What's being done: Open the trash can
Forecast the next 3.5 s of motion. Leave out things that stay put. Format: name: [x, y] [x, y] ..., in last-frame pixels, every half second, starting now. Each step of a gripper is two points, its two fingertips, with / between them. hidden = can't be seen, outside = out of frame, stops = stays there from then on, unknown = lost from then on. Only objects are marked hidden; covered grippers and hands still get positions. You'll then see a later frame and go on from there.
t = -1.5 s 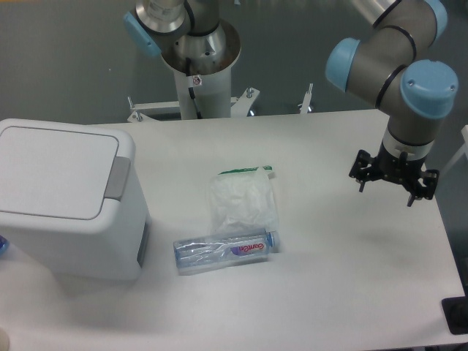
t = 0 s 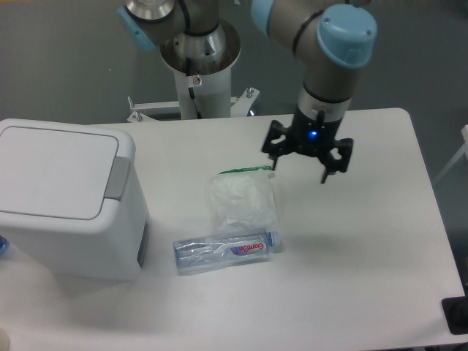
white trash can lid: [56, 173] [56, 173] [56, 173] [56, 173] [56, 173] [45, 167] [12, 150] [4, 146]
gripper: [319, 180]/[273, 168] [250, 195]/[201, 184] [183, 195]/[129, 181] [171, 195]/[119, 180] [170, 196]/[119, 181] [169, 199]/[118, 184] [172, 198]/[120, 183] [242, 197]/[191, 185]

